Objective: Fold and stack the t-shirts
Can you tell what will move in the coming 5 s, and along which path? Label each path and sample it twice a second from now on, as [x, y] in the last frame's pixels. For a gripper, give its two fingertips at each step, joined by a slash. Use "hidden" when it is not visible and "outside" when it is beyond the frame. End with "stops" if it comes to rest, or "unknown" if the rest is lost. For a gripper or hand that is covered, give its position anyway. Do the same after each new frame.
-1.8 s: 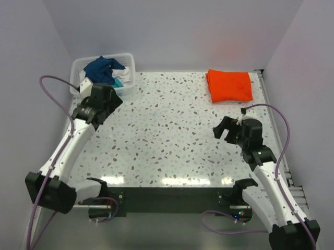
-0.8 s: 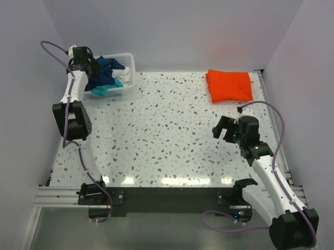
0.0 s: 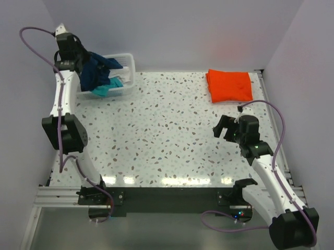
navy blue printed t-shirt: [98, 71] [120, 68] [168, 96] [191, 136] [184, 159] [181, 155] [178, 146] [176, 137] [175, 137] [172, 134] [168, 131]
robot's left gripper: [88, 53]/[88, 53] [117, 24]/[117, 24] [171, 46]/[171, 46] [156, 89]/[156, 89] [122, 132]/[122, 132] [118, 136]/[118, 136] [115, 138]/[115, 138] [116, 138]/[116, 138] [117, 138]/[117, 138] [117, 137]/[117, 137] [116, 120]/[116, 120]
robot's right gripper: [214, 129]/[230, 132] [214, 128]/[231, 131] [216, 125]/[233, 128] [216, 128]/[233, 131] [200, 143]/[216, 143] [196, 162]/[213, 163] [186, 128]/[202, 129] [201, 125]/[219, 127] [209, 160]/[225, 163] [209, 159]/[209, 159] [219, 114]/[219, 114]

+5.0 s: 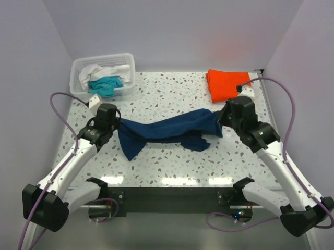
navy blue printed t-shirt: [168, 131] [177, 115] [188, 116] [178, 130] [169, 142] [168, 146] [167, 146] [163, 137] [162, 131] stops
robot's left gripper: [116, 120]/[116, 120] [102, 94]/[102, 94] [75, 92]/[75, 92] [95, 96]/[96, 96] [100, 133]/[113, 121] [111, 141]/[126, 130] [117, 142]/[131, 133] [113, 131]/[128, 123] [111, 127]/[125, 118] [108, 137]/[122, 126] [110, 153]/[124, 142]
robot's right gripper: [219, 113]/[219, 113] [259, 73]/[260, 73] [331, 58]/[331, 58] [263, 42]/[263, 42] [194, 93]/[211, 91] [200, 116]/[218, 117] [199, 139]/[216, 140] [189, 120]/[205, 120] [186, 109]/[202, 109] [185, 128]/[202, 127] [186, 164]/[202, 164]

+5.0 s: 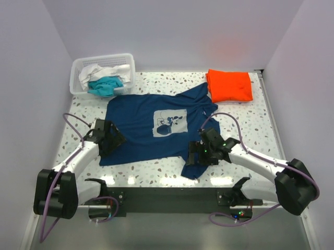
robot's left gripper: [110, 153]/[124, 142] [108, 152]/[122, 141] [107, 156]/[121, 144] [107, 156]/[121, 145] [107, 156]/[121, 145] [107, 156]/[120, 145] [106, 157]/[120, 145] [103, 167]/[115, 151] [103, 169]/[112, 156] [107, 168]/[112, 159] [106, 166]/[108, 162]
robot's right gripper: [187, 164]/[203, 164] [202, 161]/[220, 164] [203, 166]/[218, 169] [209, 170]/[212, 171] [211, 167]/[211, 167] [220, 168]/[227, 169] [195, 157]/[213, 158] [188, 156]/[204, 156] [189, 156]/[205, 155] [191, 155]/[208, 154] [194, 156]/[210, 154]

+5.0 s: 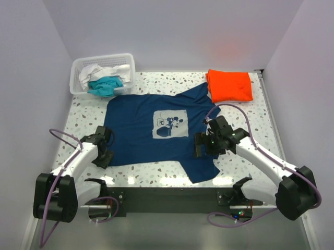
navy blue printed t-shirt: [162, 131] [162, 131] [162, 132] [162, 131] [163, 116] [162, 99] [165, 114] [163, 136] [159, 144] [158, 151] [158, 149]
robot's left gripper: [106, 166]/[109, 161] [106, 161]/[106, 161] [106, 161]/[106, 161] [106, 161]/[106, 161] [101, 127]/[101, 127] [83, 77]/[83, 77] [38, 63]/[38, 63] [65, 69]/[65, 69] [100, 112]/[113, 101] [99, 119]/[113, 108] [105, 132]/[119, 123]
robot's right gripper: [193, 156]/[210, 154] [188, 171]/[204, 163] [197, 180]/[210, 175] [205, 178]/[206, 178] [209, 123]/[209, 124] [236, 68]/[237, 68] [294, 73]/[294, 72] [269, 73]/[270, 73] [196, 91]/[204, 89] [191, 113]/[208, 109] [187, 123]/[204, 120]

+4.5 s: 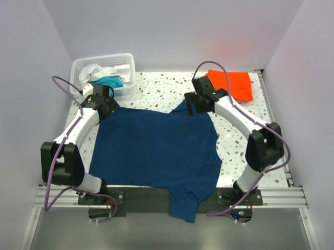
navy blue printed t-shirt: [158, 151] [158, 149] [158, 146] [159, 143] stops
robot's left gripper: [99, 119]/[113, 108] [105, 133]/[119, 123] [107, 128]/[121, 120] [108, 126]/[122, 118] [101, 131]/[114, 118] [103, 171]/[113, 154] [107, 175]/[117, 159] [113, 177]/[121, 161] [114, 177]/[119, 163] [109, 171]/[112, 161] [110, 166]/[110, 166]
robot's right gripper: [191, 113]/[208, 109] [187, 123]/[204, 120] [190, 119]/[205, 117] [190, 110]/[205, 109] [192, 106]/[208, 105] [192, 109]/[208, 109] [192, 109]/[208, 109] [191, 111]/[207, 111] [191, 111]/[207, 111] [192, 111]/[208, 111] [192, 114]/[209, 113]

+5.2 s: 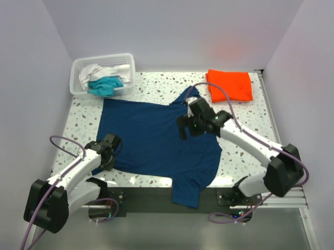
navy blue printed t-shirt: [159, 142] [159, 142] [159, 142] [159, 141] [160, 135] [161, 131] [160, 130] stops
robot's left gripper: [110, 166]/[110, 166] [111, 165]/[111, 165] [111, 165]/[111, 165] [112, 165]/[112, 165] [114, 157]/[114, 157] [113, 147]/[113, 147] [114, 140]/[114, 140] [110, 138]/[116, 132] [103, 137]/[116, 124] [102, 144]/[115, 132] [97, 147]/[109, 135]
robot's right gripper: [181, 136]/[198, 130] [183, 199]/[191, 185] [189, 205]/[193, 196] [197, 190]/[197, 190] [200, 158]/[200, 158] [203, 143]/[203, 143] [200, 136]/[200, 136] [200, 126]/[200, 126] [195, 119]/[211, 111] [199, 142]/[217, 138] [206, 150]/[223, 149]

